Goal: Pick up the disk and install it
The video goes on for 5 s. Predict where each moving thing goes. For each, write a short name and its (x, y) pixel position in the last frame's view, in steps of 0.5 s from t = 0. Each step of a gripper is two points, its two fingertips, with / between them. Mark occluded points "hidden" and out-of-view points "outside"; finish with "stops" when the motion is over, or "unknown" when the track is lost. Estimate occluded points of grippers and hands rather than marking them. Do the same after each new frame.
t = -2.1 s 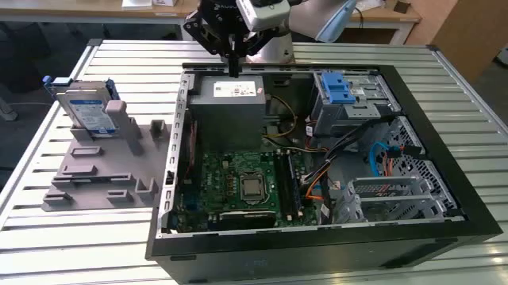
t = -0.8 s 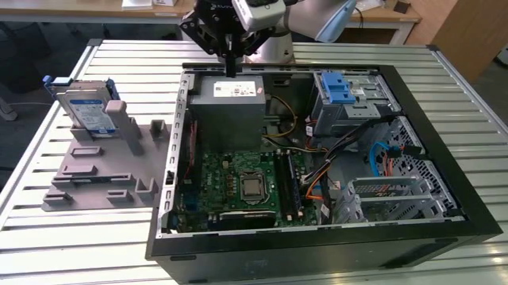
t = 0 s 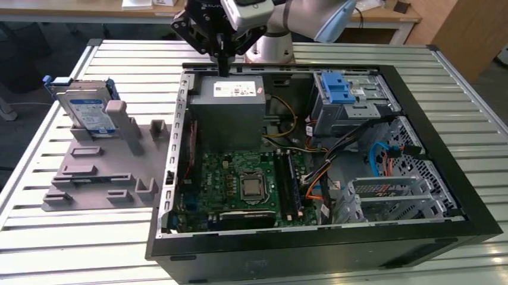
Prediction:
gripper: (226, 76)/(226, 76) (223, 76)/(223, 76) (221, 76)/(221, 76) (219, 76)/(219, 76) (217, 76)/(217, 76) (215, 76)/(215, 76) (214, 76)/(213, 76) (212, 76)/(211, 76) (210, 76)/(209, 76) stops

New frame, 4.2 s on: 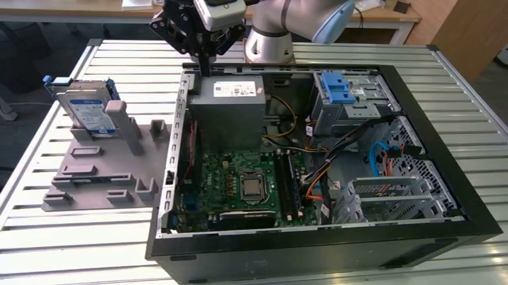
gripper: (209, 76)/(209, 76) (207, 76)/(206, 76) (205, 76)/(204, 76) (203, 76)/(202, 76) (200, 76)/(200, 76) (197, 76)/(197, 76) (192, 75)/(192, 75) (187, 74)/(187, 74) (183, 74)/(183, 74) (180, 74)/(180, 74) (177, 74)/(177, 74)

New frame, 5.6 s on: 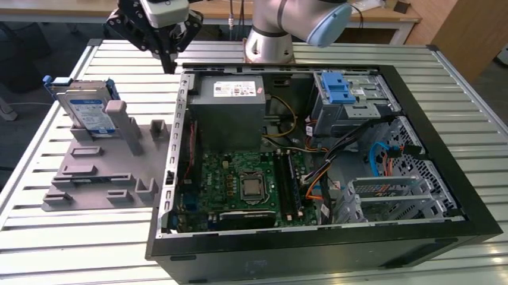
gripper: (173, 74)/(173, 74) (170, 73)/(170, 73) (167, 73)/(166, 73) (163, 73)/(163, 73) (159, 73)/(159, 73) (156, 73)/(155, 73) (151, 72)/(150, 72) (144, 72)/(143, 72) (139, 71)/(138, 71) (133, 71)/(133, 71) (129, 71)/(129, 71)

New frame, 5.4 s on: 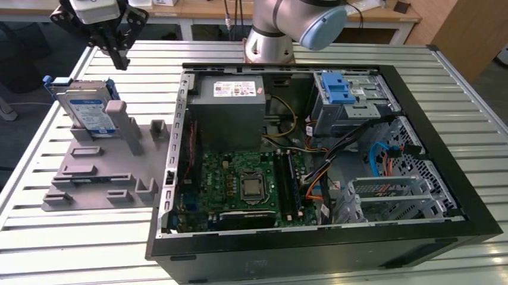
gripper: (126, 71)/(126, 71) (122, 70)/(122, 70) (118, 70)/(118, 70) (115, 70)/(114, 70) (111, 70)/(111, 70) (107, 70)/(106, 70) (99, 69)/(99, 69) (87, 71)/(87, 71) (76, 73)/(75, 73) (68, 73)/(67, 73) (60, 74)/(60, 74)

